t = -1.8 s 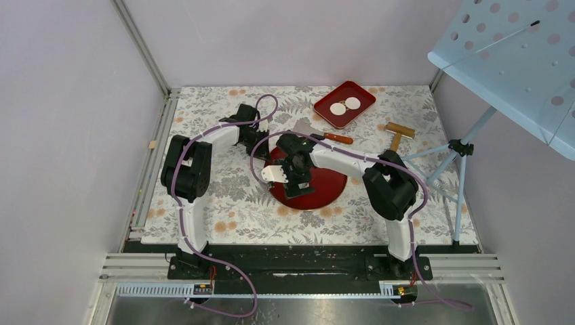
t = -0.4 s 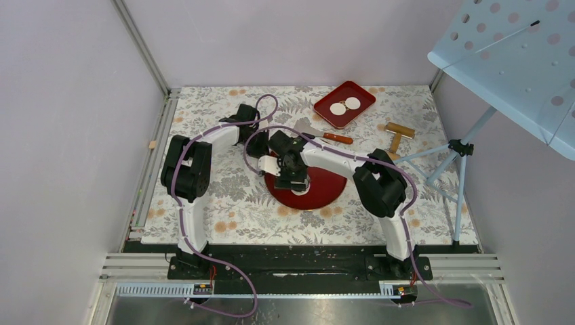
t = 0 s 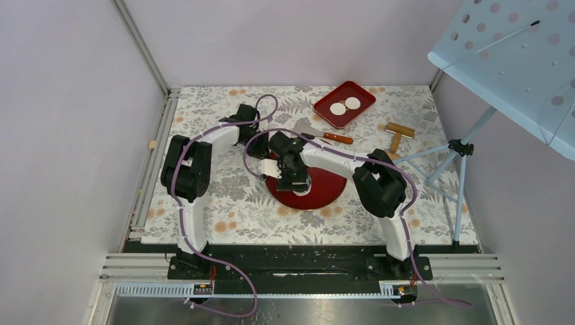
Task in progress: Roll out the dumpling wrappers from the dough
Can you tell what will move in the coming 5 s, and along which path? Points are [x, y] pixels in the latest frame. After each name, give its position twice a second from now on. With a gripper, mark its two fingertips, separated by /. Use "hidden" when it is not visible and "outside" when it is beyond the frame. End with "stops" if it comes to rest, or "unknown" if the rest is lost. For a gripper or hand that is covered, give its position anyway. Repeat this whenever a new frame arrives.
metal ring cutter: [302, 185] [303, 185] [298, 184] [295, 182] [293, 176] [291, 166] [289, 155] [285, 158] [282, 161] [283, 163] [308, 149]
ring-shaped dough scrap: [302, 187] [302, 187] [298, 186] [295, 184] [292, 177] [289, 166] [287, 155] [280, 164] [273, 174] [268, 180] [269, 180]
round dough wrapper: [302, 187] [302, 187] [298, 186] [295, 184] [293, 177] [291, 167] [289, 156] [285, 159] [282, 162] [283, 164] [308, 150]
robot's right gripper: [301, 191]/[299, 174] [299, 191]/[303, 174] [294, 190]/[301, 173] [290, 188]/[299, 173] [288, 178]/[298, 170] [287, 169]/[297, 164] [283, 154]/[294, 148] [272, 161]/[282, 161] [267, 158]/[276, 159] [277, 161]/[289, 158] [296, 149]/[308, 138]

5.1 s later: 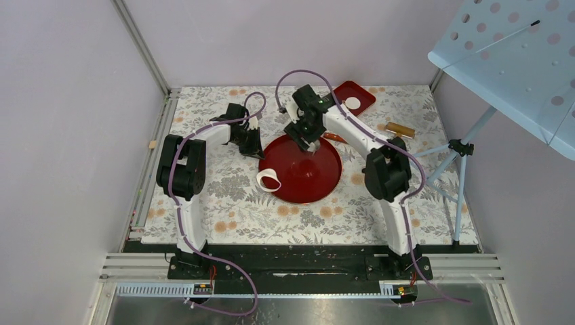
metal ring cutter: [312, 146] [328, 164] [325, 165] [322, 167] [320, 164] [318, 160] [313, 163] [311, 162] [315, 143] [291, 150] [283, 151]
round dough wrapper: [312, 147] [328, 165] [325, 166] [322, 167] [320, 164] [318, 160] [313, 166] [309, 172] stops
robot's right gripper: [303, 150]/[314, 138] [319, 169]/[330, 155] [312, 164]/[327, 146] [322, 161]/[331, 151] [326, 159]/[326, 159] [323, 155]/[323, 155] [321, 163]/[321, 163] [319, 161]/[319, 161] [324, 140]/[324, 140] [297, 150]/[297, 150] [285, 147]/[289, 146]

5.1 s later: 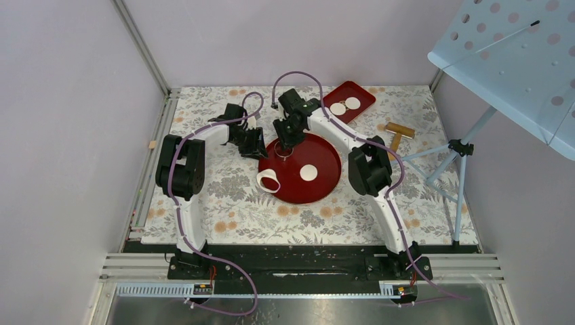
metal spatula with wooden handle: [322, 134] [322, 134] [322, 134] [322, 134] [322, 133] [322, 124] [325, 104] [318, 128] [316, 139] [316, 138] [313, 133]
robot's left gripper: [260, 158]/[267, 157] [259, 157]/[270, 155] [257, 156]/[274, 153] [257, 156]/[274, 153] [257, 156]/[274, 152] [257, 155]/[274, 152] [249, 143]/[267, 141] [267, 116]/[278, 121] [292, 142]/[301, 143] [302, 141]/[302, 141] [290, 109]/[290, 109]
robot's right gripper: [282, 150]/[289, 147] [301, 143]/[318, 129] [346, 144]/[355, 124] [347, 138]/[351, 120] [349, 149]/[350, 134] [344, 143]/[344, 139] [355, 125]/[358, 119] [352, 157]/[355, 151] [347, 161]/[351, 154] [345, 165]/[348, 157] [334, 138]/[353, 120]

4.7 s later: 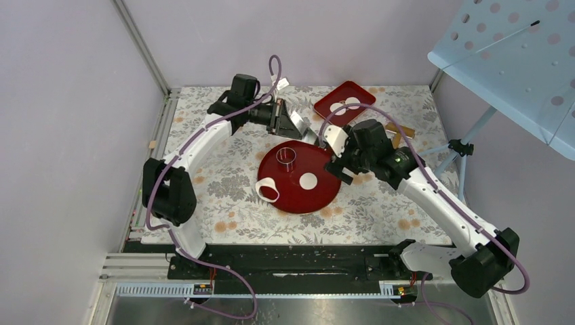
metal spatula with wooden handle: [315, 136] [311, 131] [306, 125] [302, 121] [299, 123] [291, 118] [292, 122] [296, 125] [298, 127] stops
robot's left gripper: [302, 136]/[302, 136] [285, 108]/[285, 108] [282, 120]/[282, 120] [291, 127]/[291, 127] [289, 130]/[289, 130] [273, 124]/[273, 124] [275, 125]/[275, 125] [283, 128]/[283, 128] [288, 133]/[288, 133] [287, 132]/[287, 132] [292, 135]/[292, 135]
robot's right gripper: [336, 171]/[348, 146] [331, 124]/[347, 114] [325, 112]/[331, 115] [324, 110]/[326, 114] [320, 112]/[323, 117] [317, 115]/[320, 119] [315, 118]/[319, 124] [313, 120]/[316, 129] [314, 120]/[316, 128] [314, 122]/[316, 131] [320, 116]/[322, 126]

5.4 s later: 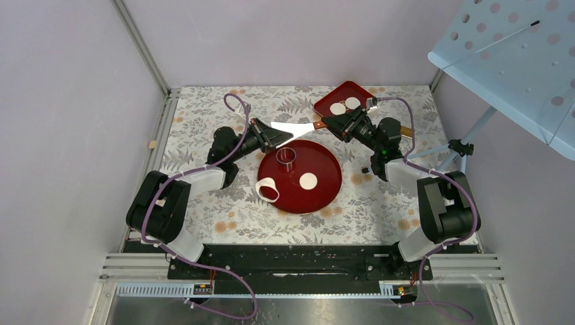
round red plate: [299, 176] [299, 176] [299, 176] [299, 176] [304, 163] [299, 162] [288, 173] [286, 178] stops
metal ring cutter: [286, 157] [286, 157] [286, 157] [286, 157] [289, 145] [288, 142] [285, 151] [287, 154] stops
ring-shaped dough scrap: [267, 189] [267, 189] [267, 189] [267, 189] [274, 178] [267, 174] [253, 176] stops
round dough wrapper: [308, 181] [308, 181] [308, 181] [308, 181] [313, 167] [307, 167] [294, 181] [291, 186] [289, 189] [287, 191] [280, 197]
metal spatula with wooden handle: [301, 128] [304, 129] [317, 136] [332, 145] [335, 142] [329, 129] [322, 132] [317, 149] [314, 161] [312, 168] [304, 173]
robot's left gripper: [293, 135]/[293, 135] [290, 143]/[294, 132] [254, 115]/[267, 107] [254, 156]/[265, 153] [267, 151]/[267, 151] [268, 144]/[268, 144] [264, 148]/[264, 148] [269, 148]/[269, 148] stops
robot's right gripper: [322, 118]/[322, 120] [322, 119]/[322, 120] [329, 113]/[330, 113] [339, 130]/[341, 130] [341, 128]/[343, 128] [338, 104]/[340, 105] [333, 117]/[335, 117] [324, 135]/[325, 135] [321, 145]/[323, 145] [320, 150]/[322, 150] [313, 153]/[314, 153]

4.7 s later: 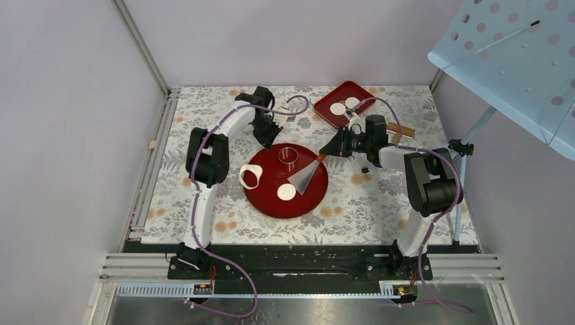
round dough wrapper: [286, 192] [276, 200] [271, 207] [271, 207] [277, 207] [278, 208] [278, 207] [279, 197] [280, 184] [281, 171] [295, 133]
metal spatula with wooden handle: [312, 170] [299, 176] [293, 180] [288, 180] [289, 183] [291, 186] [289, 184] [291, 176] [295, 166] [298, 155] [314, 123]
robot's left gripper: [270, 149]/[270, 149] [271, 149]/[272, 150] [273, 150]/[273, 151] [274, 150]/[274, 150] [274, 150]/[274, 151] [274, 151]/[274, 151] [274, 151]/[275, 151] [270, 142]/[280, 150] [261, 132]/[277, 141] [242, 122]/[260, 127] [243, 129]/[260, 134]
robot's right gripper: [320, 151]/[321, 152] [306, 156]/[307, 156] [299, 162]/[300, 162] [295, 161]/[296, 162] [297, 164]/[298, 164] [297, 167]/[298, 168] [295, 166]/[296, 167] [297, 167]/[298, 168] [298, 155]/[298, 156] [310, 138]/[310, 140] [332, 106]/[333, 108]

